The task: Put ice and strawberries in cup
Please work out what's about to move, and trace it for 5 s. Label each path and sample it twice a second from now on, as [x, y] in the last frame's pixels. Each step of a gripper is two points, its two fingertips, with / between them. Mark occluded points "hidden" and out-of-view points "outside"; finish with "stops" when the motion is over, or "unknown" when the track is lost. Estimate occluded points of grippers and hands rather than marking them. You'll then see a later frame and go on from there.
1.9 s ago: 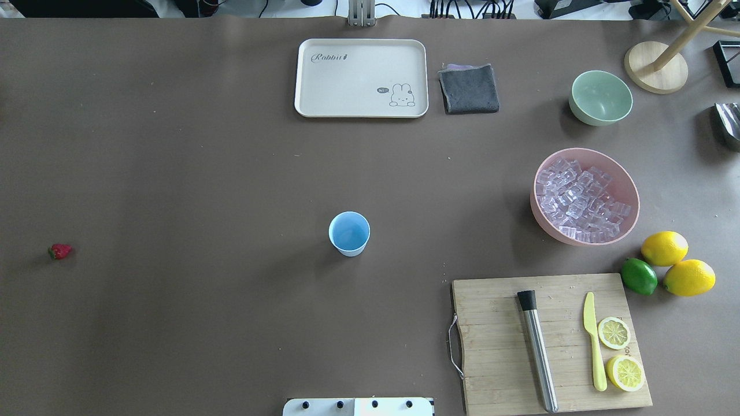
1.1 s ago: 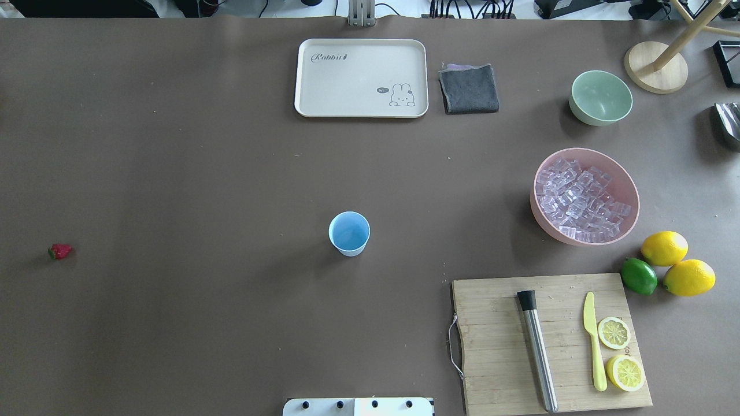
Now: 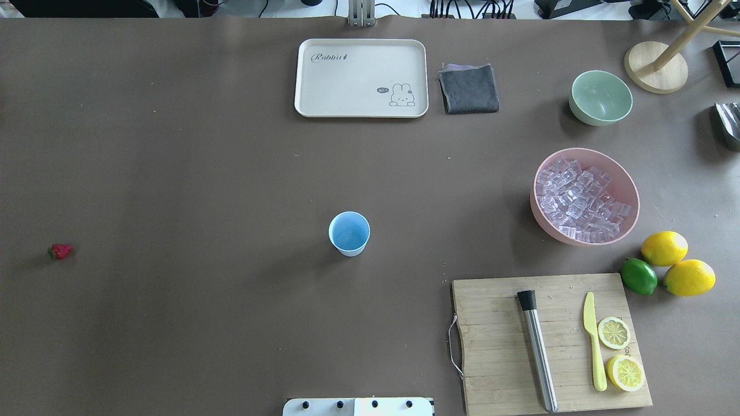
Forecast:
robot's right gripper: outside outside outside outside outside outside outside outside outside outside [716, 126]/outside

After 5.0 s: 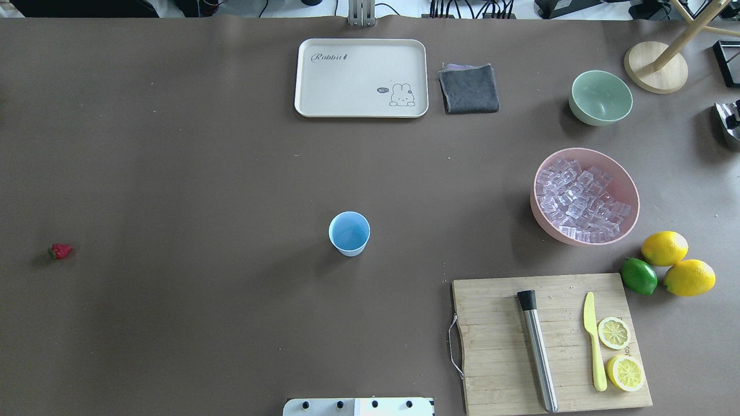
clear ice cube: [580, 200] [580, 200] [580, 200] [580, 200] [580, 200] [580, 200] [580, 200] [579, 201] [580, 198] [579, 189] [556, 182]
robot's right gripper: [722, 126]/outside [626, 135]/[671, 137] [572, 158]/[616, 163] [557, 179]/[598, 181] [558, 185]/[594, 187] [558, 189]/[593, 191] [560, 192]/[593, 193] [558, 196]/[589, 197] [563, 197]/[584, 198] [569, 183]/[590, 185] [542, 169]/[563, 172]

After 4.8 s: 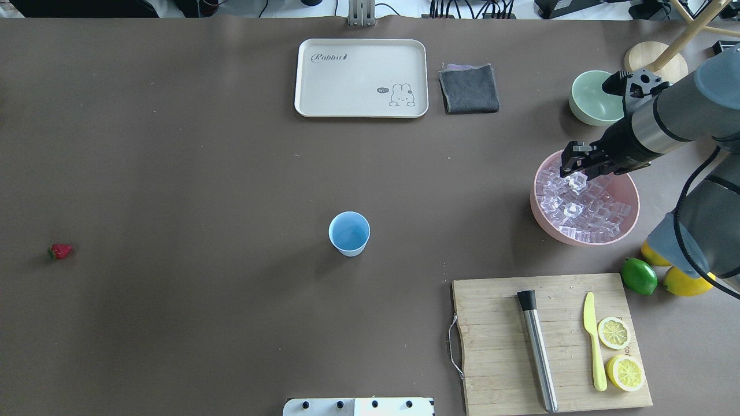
clear ice cube: [576, 180] [516, 184] [451, 202] [385, 218] [363, 233] [355, 238] stops
robot's right gripper: [559, 173]/[580, 175] [498, 174]/[520, 178] [435, 194]/[457, 197] [369, 210]/[392, 214] [347, 225]/[370, 228] [342, 232]/[365, 234] [337, 231]/[360, 233] [328, 226]/[365, 231] [340, 198]/[387, 209] [415, 169]/[462, 179] [483, 177]/[529, 181]

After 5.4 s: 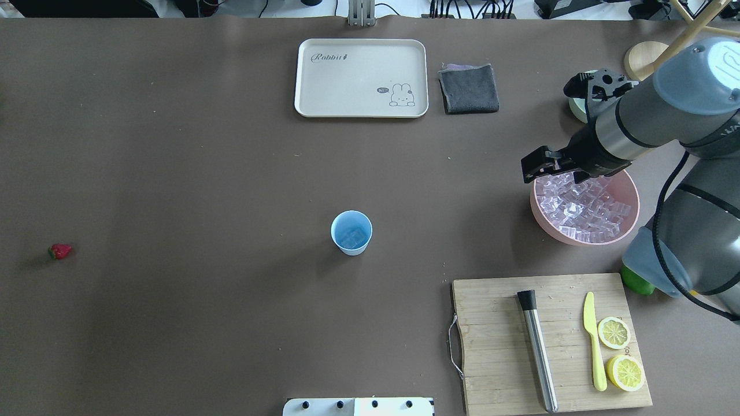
clear ice cube: [573, 210] [573, 210] [573, 210] [573, 210] [573, 210] [573, 210] [573, 210] [572, 210] [573, 211] [576, 203] [554, 189]
robot's right gripper: [525, 180]/[572, 180] [559, 183]/[606, 192] [577, 169]/[616, 187] [569, 173]/[600, 191] [555, 187]/[580, 205] [559, 193]/[583, 210] [562, 197]/[584, 212] [556, 204]/[578, 218] [559, 208]/[579, 220] [564, 206]/[575, 213] [567, 187]/[578, 195]

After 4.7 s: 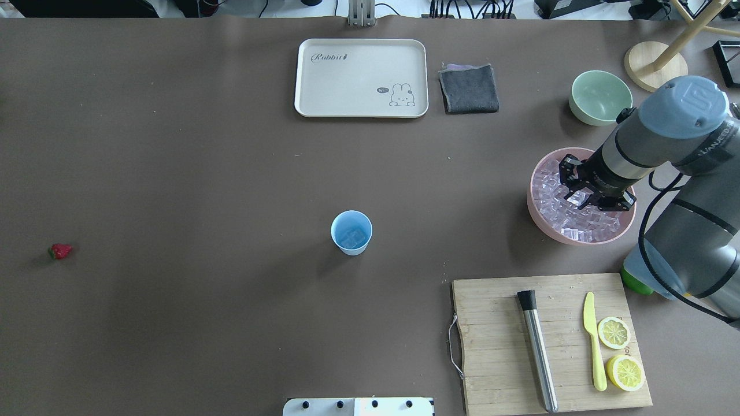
clear ice cube: [577, 199] [539, 183] [487, 182] [424, 202] hidden hidden hidden [353, 236] stops
robot's left gripper: outside outside outside outside outside outside outside outside outside outside/[21, 165] [15, 197]/[57, 200]
robot's right gripper: [567, 198]/[578, 206] [552, 179]/[563, 187] [477, 176]/[489, 184] [399, 211]/[412, 217] [365, 233]/[378, 238] [346, 229]/[359, 234] [342, 228]/[359, 234] [340, 208]/[384, 225] [427, 176]/[473, 191] [508, 159]/[555, 166] [542, 154]/[589, 159]

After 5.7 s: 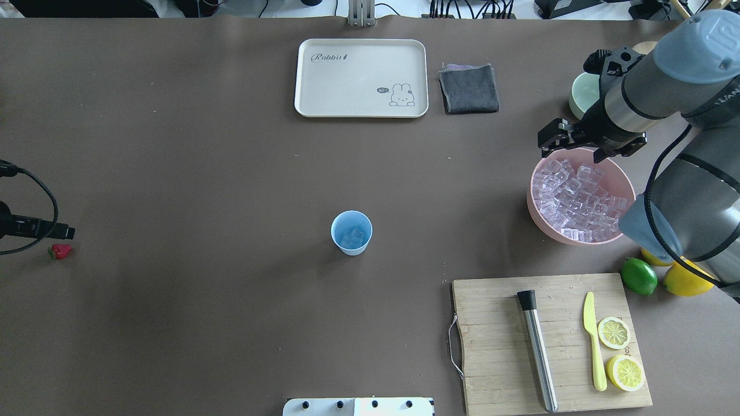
red strawberry: [61, 251] [61, 251] hidden hidden hidden hidden [87, 196] [200, 184] hidden hidden hidden
robot's left gripper: [28, 233]/[69, 239] [25, 244]/[65, 250] [29, 251]/[67, 257] [41, 253]/[71, 259] [54, 254]/[67, 257] [47, 242]/[61, 244] [80, 201]/[94, 201] [198, 182]/[214, 179] [296, 214]/[312, 211] [340, 227]/[356, 224] [344, 228]/[360, 225]

